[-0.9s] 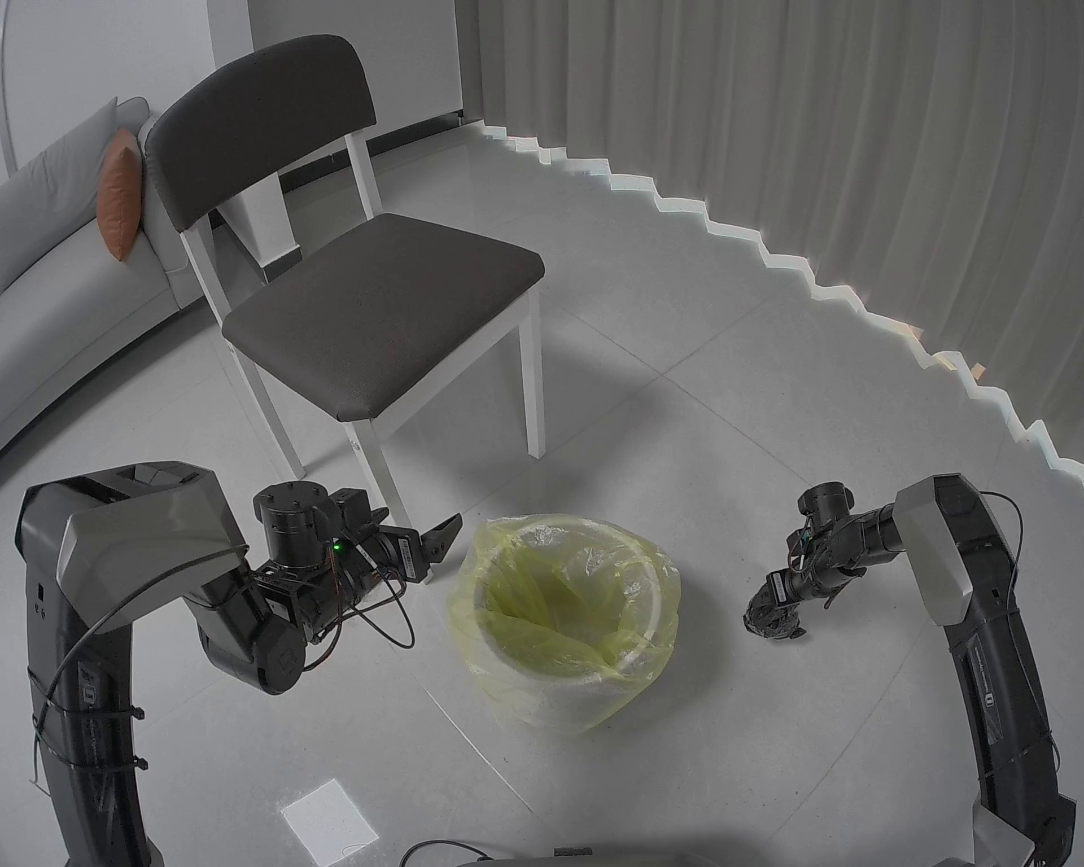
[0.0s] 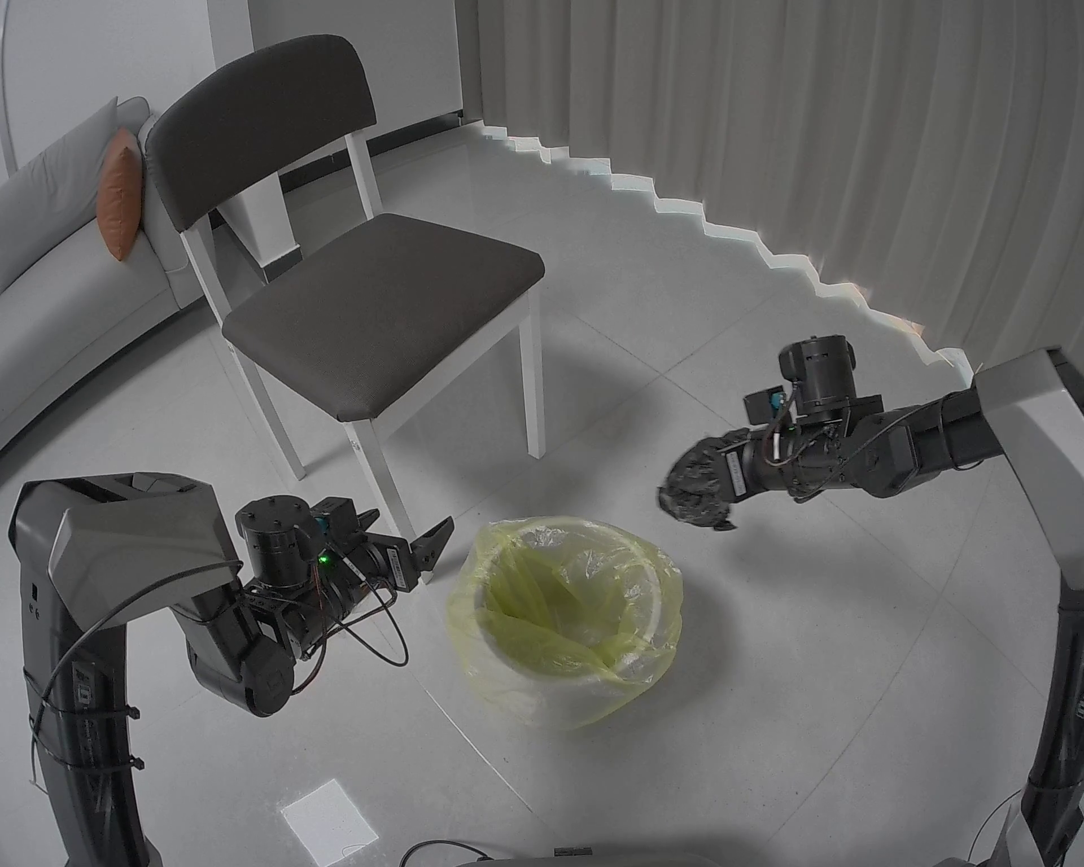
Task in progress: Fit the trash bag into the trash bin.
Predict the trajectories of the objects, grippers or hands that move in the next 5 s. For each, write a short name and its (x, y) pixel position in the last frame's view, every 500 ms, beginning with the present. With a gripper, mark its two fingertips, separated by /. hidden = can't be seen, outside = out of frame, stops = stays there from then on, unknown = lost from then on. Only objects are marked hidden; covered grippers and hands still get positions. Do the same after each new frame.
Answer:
crumpled black and white wrapper: (696, 484) (583, 544) (552, 615) (574, 596) (576, 603) (574, 620) (585, 629) stops
robot's left gripper: (381, 516)/(452, 527) (372, 516)/(443, 527) (359, 533)/(430, 545) (354, 538)/(424, 549) (357, 541)/(427, 552) (355, 544)/(425, 555) (362, 548)/(433, 560) (368, 554)/(440, 566) (395, 551)/(463, 559) (406, 552)/(472, 560) (409, 553)/(473, 563)
robot's right gripper: (717, 467)/(720, 466) (603, 524)/(607, 522) (567, 598)/(570, 595) (585, 575)/(588, 573) (609, 577)/(612, 575) (589, 602)/(593, 599) (565, 605)/(627, 567) (602, 580)/(665, 547) (659, 571)/(721, 543) (671, 580)/(729, 554) (665, 587)/(723, 561)

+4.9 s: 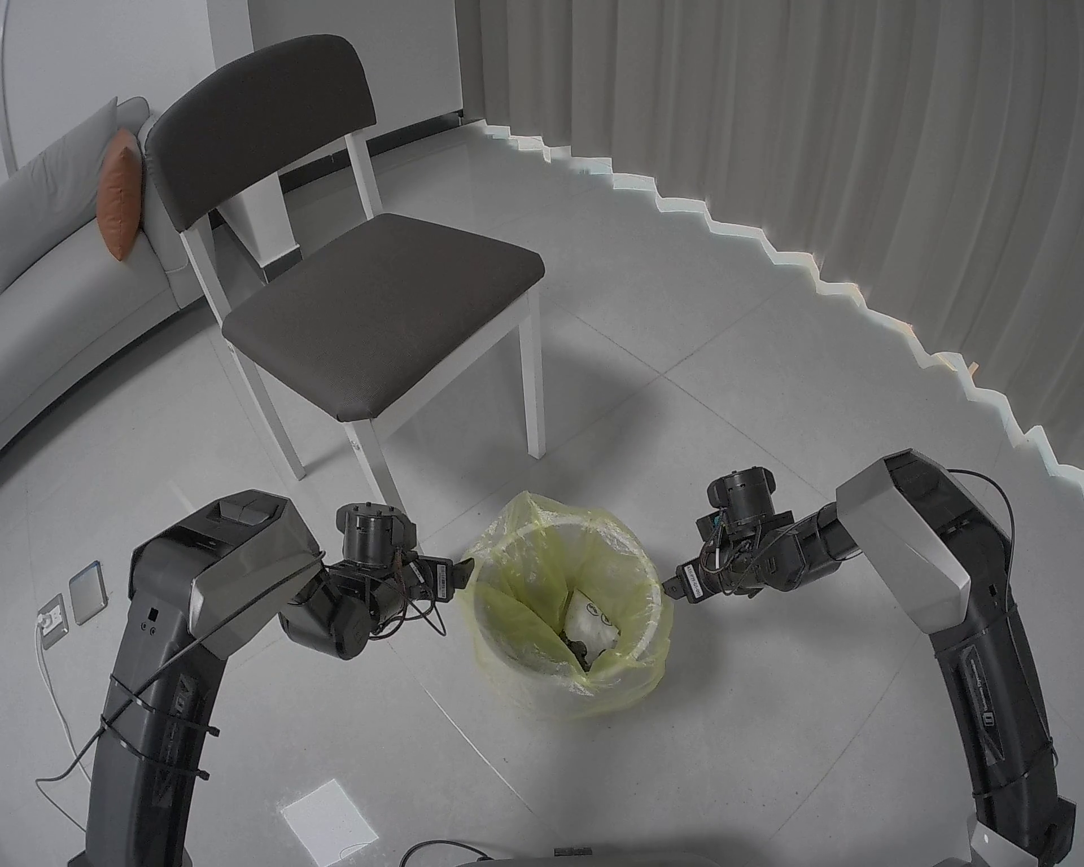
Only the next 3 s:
robot's left gripper: (407, 556)/(471, 566) (421, 550)/(483, 564) (401, 525)/(468, 537) (347, 461)/(432, 477) (198, 438)/(284, 446) (57, 511)/(119, 531) (72, 716)/(144, 763)
robot's right gripper: (665, 586)/(723, 560) (665, 587)/(723, 562) (691, 563)/(751, 538) (760, 504)/(830, 477) (923, 471)/(993, 452) (1063, 606)/outside (1032, 712)/(1081, 678)

